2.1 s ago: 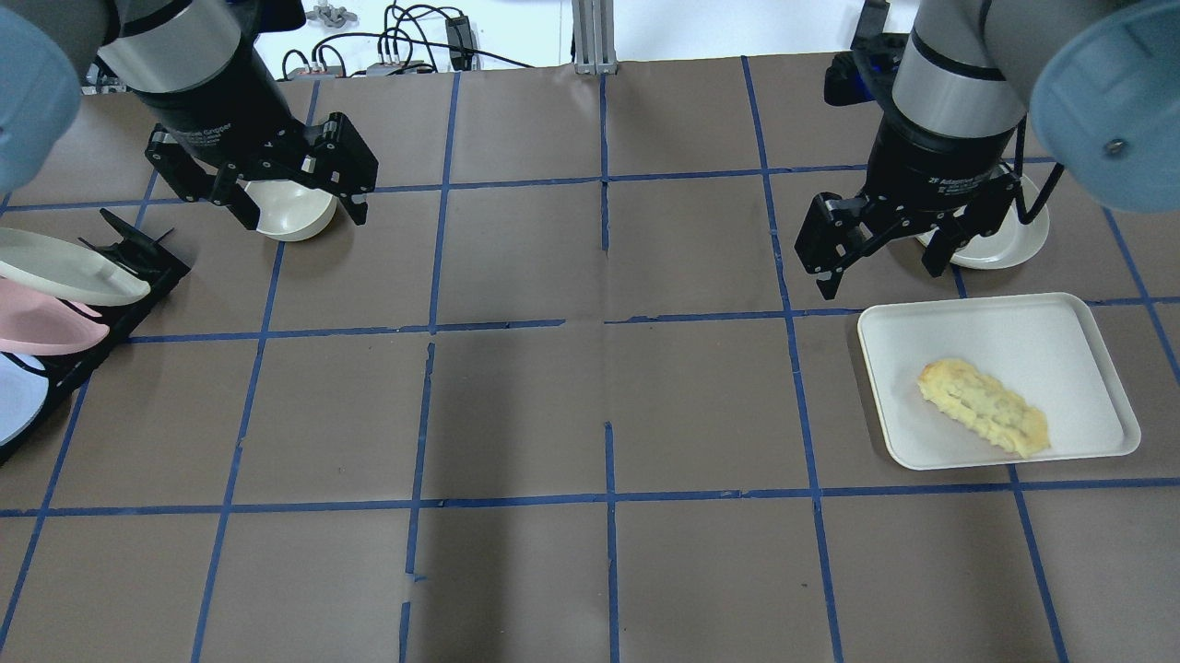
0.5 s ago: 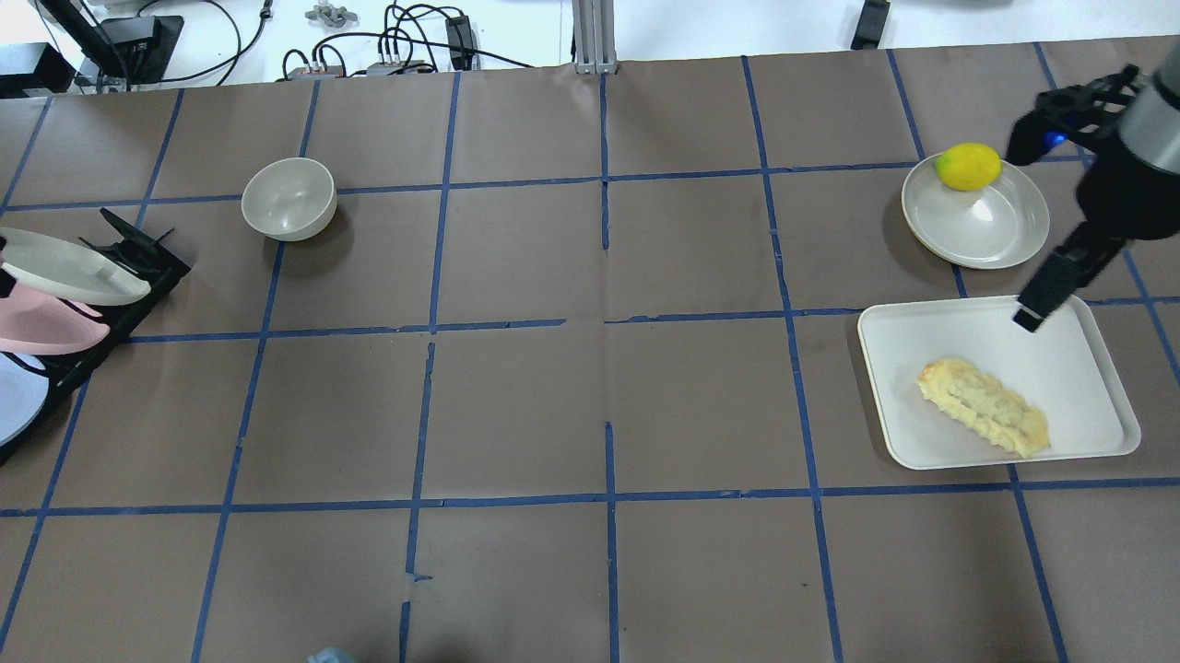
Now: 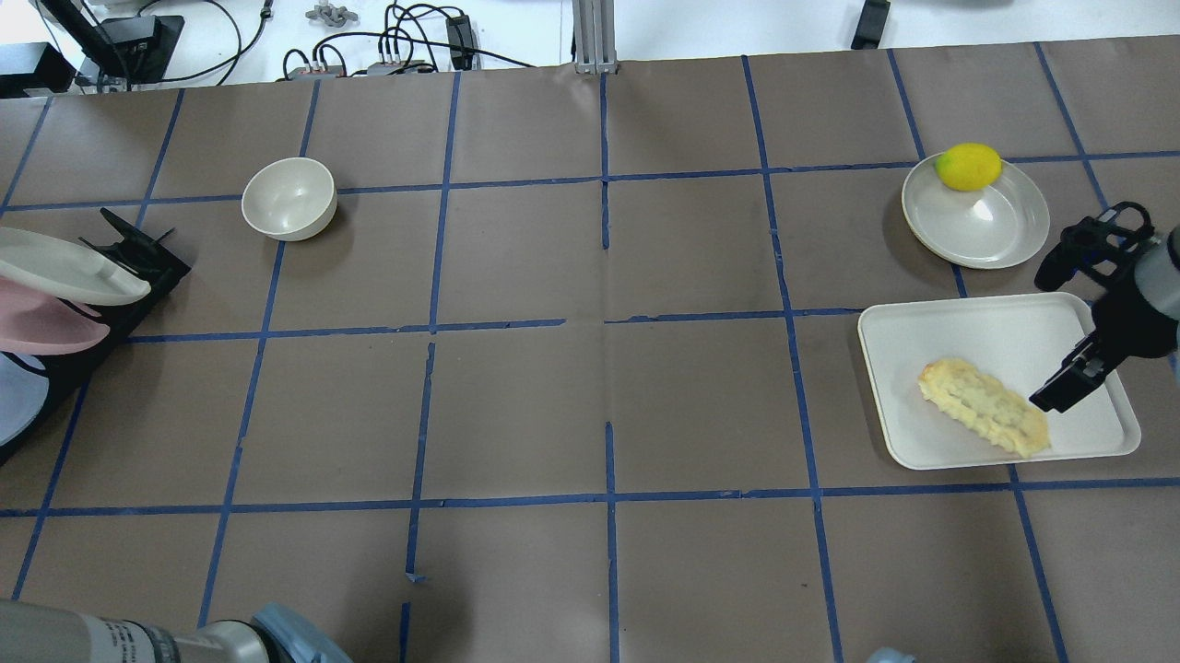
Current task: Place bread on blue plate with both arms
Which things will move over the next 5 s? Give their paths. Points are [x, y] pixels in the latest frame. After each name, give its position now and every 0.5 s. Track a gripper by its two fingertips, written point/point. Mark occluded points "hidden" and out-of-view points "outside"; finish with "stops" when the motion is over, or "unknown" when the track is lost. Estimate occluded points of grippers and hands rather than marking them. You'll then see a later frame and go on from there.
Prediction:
yellow bread: [983, 407] [983, 407] [983, 407] [983, 407] [983, 397] [980, 384] [950, 316] [922, 246] [919, 242] [875, 277] [874, 280]
robot's right gripper: [1040, 399]/[1084, 351] [967, 416]/[1012, 375] [963, 406]/[1002, 361] [952, 420]/[990, 376] [955, 419]/[985, 387] [964, 384]/[971, 377] [933, 317]/[940, 312] [904, 237]/[912, 232] [892, 240]/[901, 235] [850, 271]/[859, 266] [849, 273]/[858, 269]

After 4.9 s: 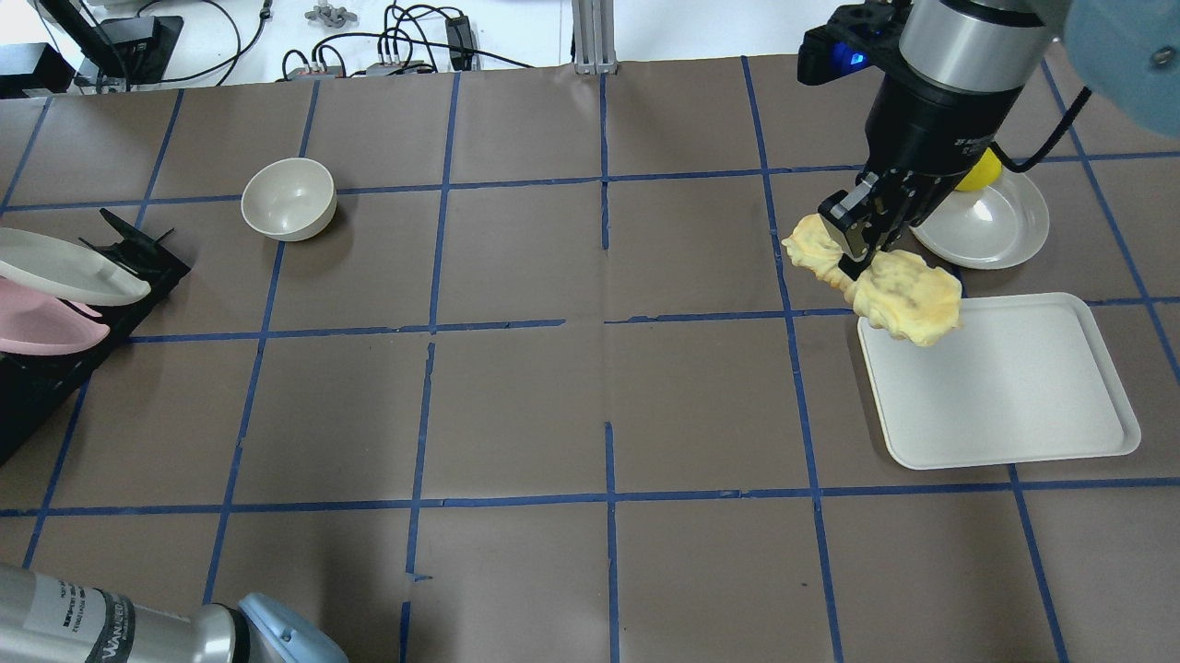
yellow bread: [874, 280] [872, 280] [872, 280] [872, 280] [871, 280] [856, 281] [752, 252] [676, 249] [648, 266] [627, 285] [611, 297]
blue plate: hidden hidden [26, 362] [252, 304] [440, 302] [551, 294] [598, 308] stops
robot's left gripper: outside outside outside [172, 287]/[174, 287] [369, 293]/[371, 292] [482, 288]/[485, 288] [535, 292]/[545, 289] [475, 265]/[525, 253] [359, 244]/[433, 238] [293, 201]/[383, 201] [270, 192]/[367, 193]
robot's right gripper: [849, 273]/[858, 269] [848, 273]/[856, 269] [848, 273]/[856, 269] [848, 273]/[857, 269] [848, 273]/[857, 269] [836, 273]/[845, 268] [726, 240]/[734, 237] [663, 238]/[670, 235] [609, 246]/[624, 240] [591, 277]/[648, 258] [654, 239]/[723, 214]

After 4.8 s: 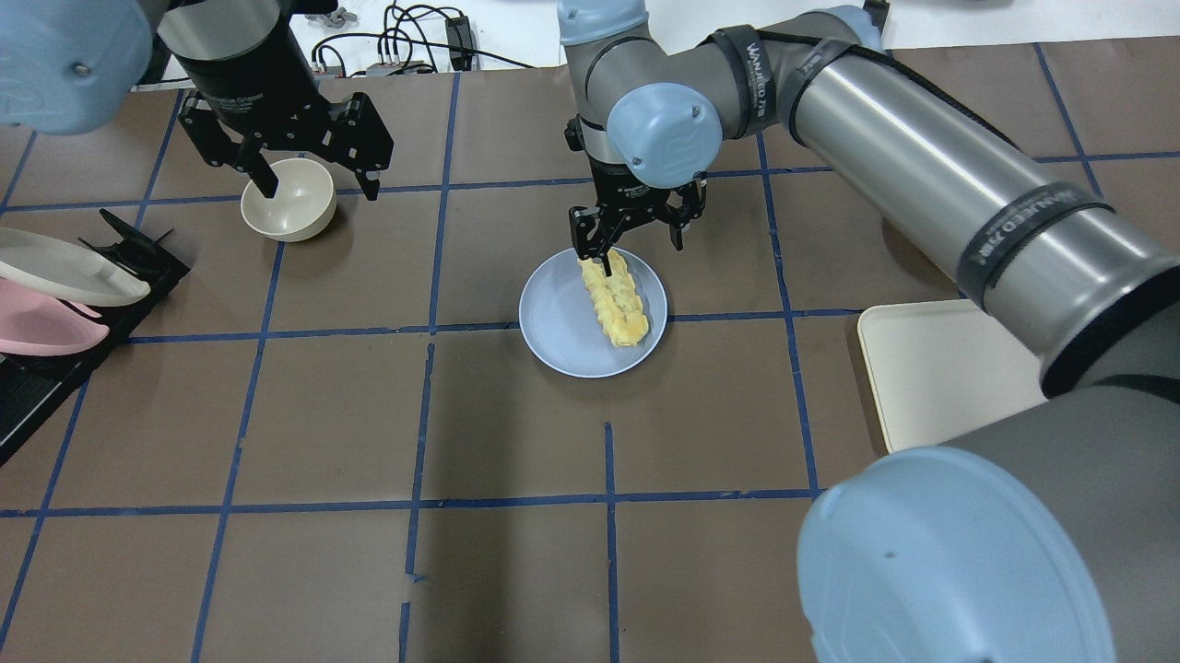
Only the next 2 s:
robot's left gripper: [280, 193]/[373, 194] [258, 191]/[356, 190] [227, 206]/[326, 202] [239, 201]/[334, 198] [219, 200]/[317, 199]
robot's right gripper: [612, 268]/[677, 245] [770, 205]/[847, 178] [902, 259]/[995, 229] [887, 257]/[987, 237] [880, 247]/[982, 234]

